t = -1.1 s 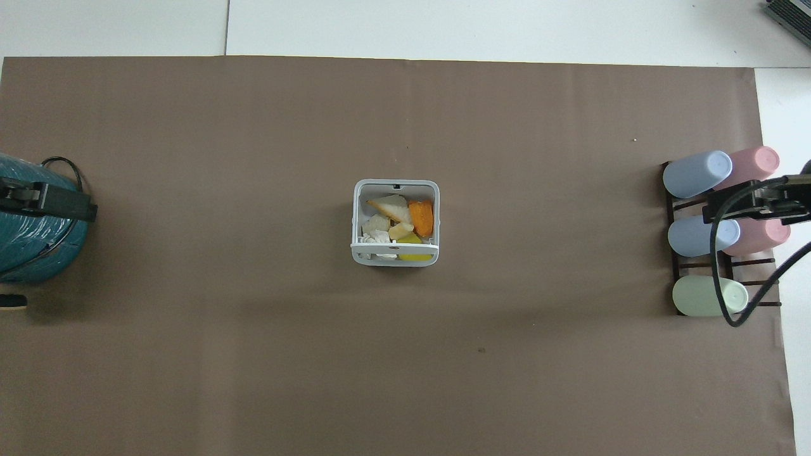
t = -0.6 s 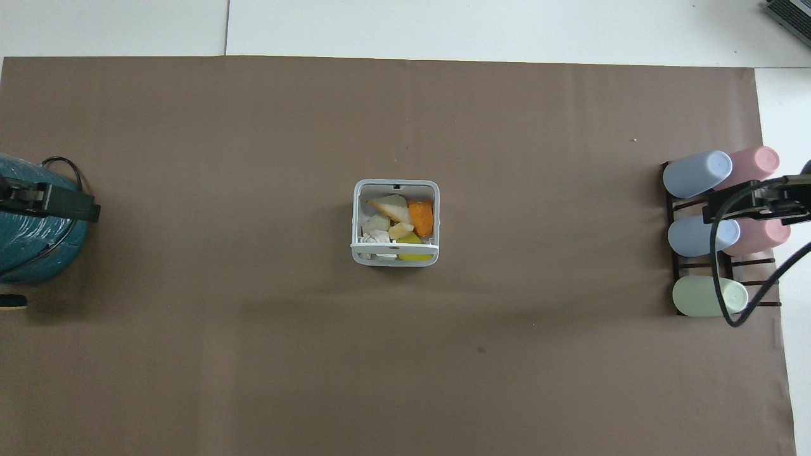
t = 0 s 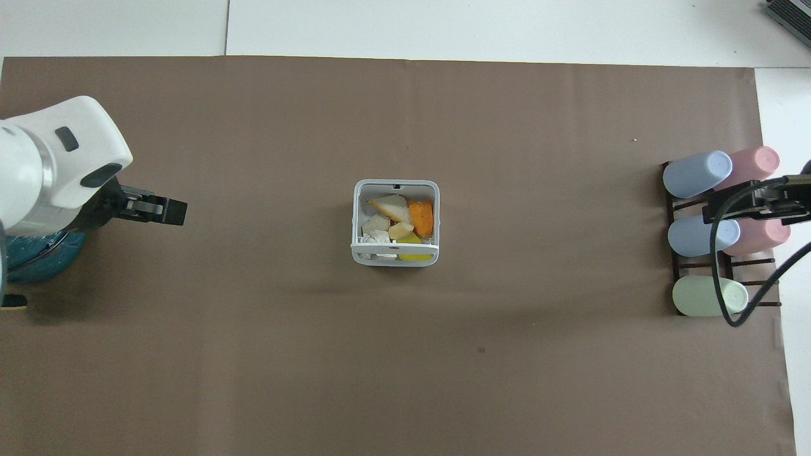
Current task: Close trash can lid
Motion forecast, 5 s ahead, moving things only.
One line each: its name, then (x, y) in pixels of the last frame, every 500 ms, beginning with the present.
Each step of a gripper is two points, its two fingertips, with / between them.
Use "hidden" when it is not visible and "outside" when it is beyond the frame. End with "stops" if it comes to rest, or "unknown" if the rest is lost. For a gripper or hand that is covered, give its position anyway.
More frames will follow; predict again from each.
white trash can lid: (395, 251) (395, 251) (395, 251) hidden hidden (395, 223) stops
robot's left gripper: (177, 211)/(126, 201) (249, 231)/(249, 231) (326, 260)/(325, 260) (393, 261)/(392, 261) (399, 219)/(398, 218) (398, 198)/(397, 198) (404, 191)/(404, 191) (393, 202)/(393, 202) (323, 223)/(323, 223) (261, 215)/(215, 211) (173, 203)/(110, 200)

